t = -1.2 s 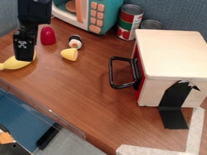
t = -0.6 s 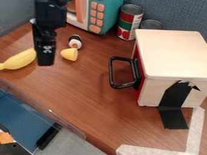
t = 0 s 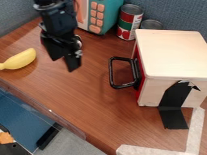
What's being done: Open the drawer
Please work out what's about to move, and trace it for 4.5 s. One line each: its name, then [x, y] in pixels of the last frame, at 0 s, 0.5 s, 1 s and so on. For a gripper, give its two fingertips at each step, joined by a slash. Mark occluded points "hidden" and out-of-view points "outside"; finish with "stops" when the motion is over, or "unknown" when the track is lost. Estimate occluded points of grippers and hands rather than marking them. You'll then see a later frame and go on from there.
red-fronted wooden drawer with black handle: [165, 72] [165, 72] [165, 72] [165, 72] [161, 72] [152, 72] [143, 72] [128, 72] [119, 72] [113, 71]
black robot gripper: [74, 69]/[56, 59] [100, 69]/[77, 62] [107, 69]/[83, 65] [113, 70]/[89, 68] [113, 71]/[91, 72] [103, 76]/[87, 76] [94, 80]/[84, 80] [78, 81]/[70, 81] [69, 80]/[62, 80] [64, 78]/[57, 77]

